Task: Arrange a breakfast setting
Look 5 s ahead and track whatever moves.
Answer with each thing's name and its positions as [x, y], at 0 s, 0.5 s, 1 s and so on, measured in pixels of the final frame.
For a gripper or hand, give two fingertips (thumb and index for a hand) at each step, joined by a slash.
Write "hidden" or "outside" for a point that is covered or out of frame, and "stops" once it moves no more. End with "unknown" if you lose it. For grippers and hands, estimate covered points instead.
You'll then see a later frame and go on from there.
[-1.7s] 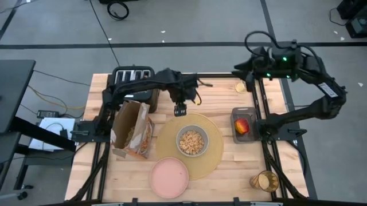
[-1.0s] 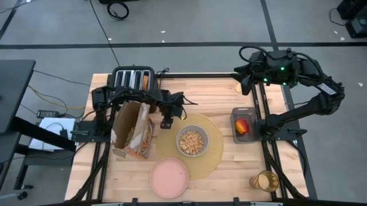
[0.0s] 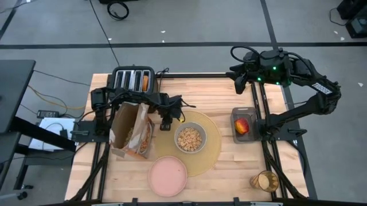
robot's left gripper: [171, 119]/[171, 121] [167, 114]/[167, 117] [168, 116]/[168, 119] [168, 115]/[167, 118] [167, 117]/[167, 119] [166, 118]/[166, 119] [166, 115]/[166, 115] [182, 121]/[182, 121] [187, 121]/[187, 125] [186, 89]/[190, 94] [178, 77]/[184, 78]
robot's right gripper: [225, 74]/[229, 69] [221, 76]/[225, 71] [221, 76]/[224, 72] [220, 78]/[224, 73] [220, 78]/[223, 73] [220, 78]/[223, 73] [220, 78]/[223, 73] [220, 80]/[223, 75] [220, 80]/[223, 75] [219, 77]/[222, 73] [211, 76]/[214, 71]

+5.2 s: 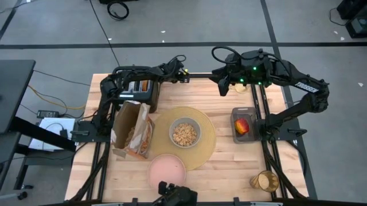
human hand: outside outside [175, 200]/[189, 197] [175, 200]/[189, 198] outside outside outside outside outside [202, 175]/[210, 169] [200, 171]/[207, 167]
robot's left gripper: [178, 78]/[184, 78] [182, 74]/[188, 74] [179, 77]/[184, 76] [182, 79]/[187, 79] [182, 70]/[187, 71] [170, 52]/[175, 54] [160, 49]/[165, 51] [160, 48]/[165, 50] [160, 48]/[165, 50] [160, 48]/[165, 51] [162, 50]/[167, 53]
robot's right gripper: [208, 77]/[211, 72] [204, 78]/[207, 74] [203, 83]/[205, 78] [203, 82]/[205, 78] [200, 77]/[203, 72] [177, 65]/[178, 60] [162, 60]/[163, 55] [162, 65]/[164, 61] [175, 76]/[175, 74] [179, 79]/[179, 79] [178, 79]/[178, 79]

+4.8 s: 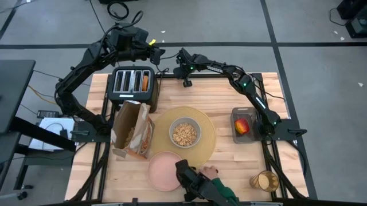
red and yellow apple: [242, 126] [242, 126] [242, 126] [242, 126] [242, 126] [242, 126] [242, 126] [242, 126] [243, 126] [243, 126] [227, 111]
robot's left gripper: [160, 49]/[165, 51] [163, 53]/[169, 56] [165, 55]/[170, 58] [163, 59]/[168, 61] [161, 61]/[166, 65] [170, 67]/[172, 74] [167, 107]/[165, 115] [160, 134]/[156, 145] [163, 129]/[162, 140] [167, 122]/[165, 133] [173, 100]/[174, 115]
robot's right gripper: [178, 78]/[178, 78] [178, 80]/[178, 80] [186, 85]/[186, 85] [182, 79]/[182, 79] [194, 71]/[194, 71] [199, 73]/[199, 73] [225, 111]/[226, 111] [239, 124]/[250, 119] [237, 127]/[248, 121] [235, 129]/[245, 124] [225, 116]/[232, 107]

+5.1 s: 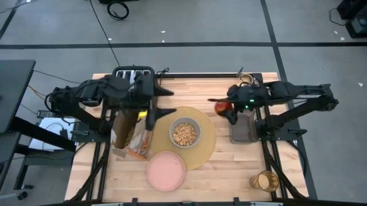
red and yellow apple: [224, 107] [203, 111] [201, 112] [201, 112] [193, 106] [186, 100] [178, 96] [174, 103] [174, 110] [173, 111] [173, 113]
robot's left gripper: [175, 96]/[177, 111] [201, 98]/[203, 110] [204, 101]/[205, 106] [205, 107]/[205, 107] [194, 92]/[194, 93] [193, 86]/[193, 86] [181, 90]/[181, 91] [177, 99]/[177, 100] [178, 105]/[178, 106] [180, 108]/[180, 109] [177, 109]/[177, 110]
robot's right gripper: [218, 113]/[223, 103] [198, 119]/[199, 103] [196, 119]/[197, 103] [196, 119]/[197, 102] [208, 112]/[208, 94] [216, 107]/[217, 91] [208, 111]/[209, 93] [195, 110]/[197, 93] [192, 110]/[194, 93] stops

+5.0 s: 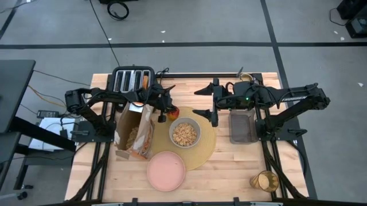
red and yellow apple: [173, 113] [172, 113] [169, 113] [165, 112] [164, 111] stops
robot's left gripper: [177, 109]/[177, 110] [177, 110]/[177, 111] [176, 108]/[176, 112] [176, 103]/[175, 110] [167, 99]/[168, 106] [167, 87]/[168, 98] [154, 79]/[157, 90] [140, 81]/[142, 92] [140, 85]/[142, 95] [143, 88]/[145, 98] [143, 88]/[145, 98]
robot's right gripper: [192, 111]/[194, 93] [192, 111]/[194, 93] [192, 111]/[194, 93] [192, 111]/[194, 93] [193, 111]/[195, 94] [193, 107]/[196, 92] [179, 102]/[180, 86] [160, 109]/[163, 96] [160, 115]/[162, 103] stops

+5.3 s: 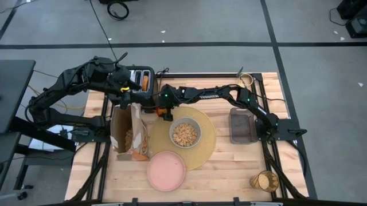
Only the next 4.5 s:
red and yellow apple: [162, 110] [162, 109] [164, 99] [167, 106] [169, 106] [170, 106] [169, 106] [169, 106] [165, 109] [167, 113]
robot's left gripper: [143, 88]/[145, 98] [143, 88]/[145, 98] [141, 87]/[142, 97] [154, 88]/[158, 98] [158, 99]/[161, 109] [164, 101]/[165, 108] [166, 103]/[166, 106] [166, 104]/[166, 105] [165, 104]/[165, 105] [167, 111]/[167, 111]
robot's right gripper: [158, 117]/[158, 104] [159, 115]/[158, 105] [160, 103]/[160, 94] [164, 108]/[163, 99] [168, 108]/[164, 100] [169, 108]/[165, 101] [168, 108]/[164, 100] [168, 108]/[164, 100] [170, 105]/[165, 96] [173, 97]/[170, 85]

